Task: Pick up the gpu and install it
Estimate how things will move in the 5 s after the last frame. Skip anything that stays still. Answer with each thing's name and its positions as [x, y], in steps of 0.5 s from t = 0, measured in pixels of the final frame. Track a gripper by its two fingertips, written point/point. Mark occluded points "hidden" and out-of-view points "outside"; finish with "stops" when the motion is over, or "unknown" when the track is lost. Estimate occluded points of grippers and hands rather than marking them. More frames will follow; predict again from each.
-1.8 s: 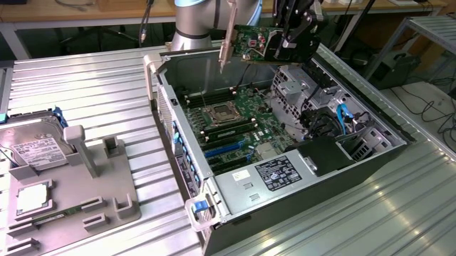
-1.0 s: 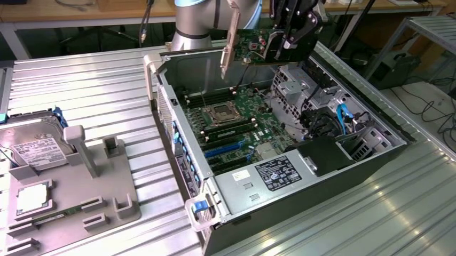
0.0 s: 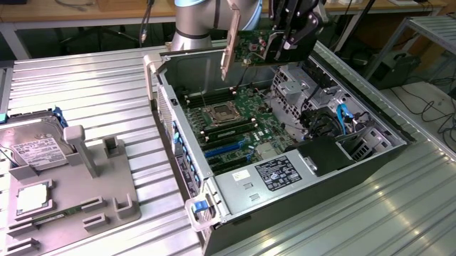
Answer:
graphics card with black fan: [270, 47] [270, 49] [269, 50] [269, 51] [269, 53] stops

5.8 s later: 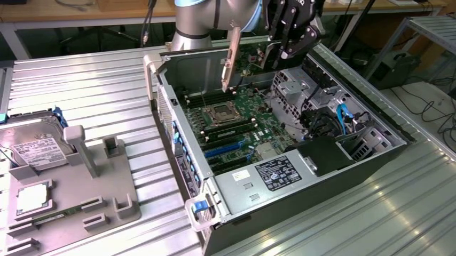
graphics card with black fan: [268, 57] [267, 59] [266, 62] [265, 64] [264, 67] [264, 69] [263, 72] [262, 75] [258, 80] [254, 85] [251, 88]
gripper: [272, 61]/[277, 67] [269, 63]/[275, 70] [269, 65]/[275, 71] [269, 66]/[275, 73] [267, 70]/[273, 77] [267, 73]/[272, 79] [266, 75]/[272, 81] [265, 77]/[270, 83] [262, 82]/[267, 88] [257, 87]/[262, 94] [255, 90]/[260, 96]

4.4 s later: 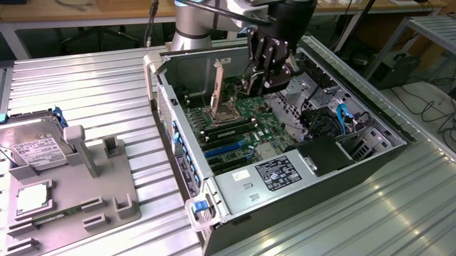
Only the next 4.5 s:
graphics card with black fan: [254, 85] [252, 88] [250, 91] [248, 92] [247, 94] [247, 95] [247, 99] [247, 101] stops
gripper: [258, 86]/[263, 93] [255, 90]/[260, 96] [254, 92]/[259, 98] [253, 93]/[257, 99] [252, 94]/[257, 101] [252, 96]/[256, 102] [251, 99]/[256, 105] [253, 104]/[257, 110] stops

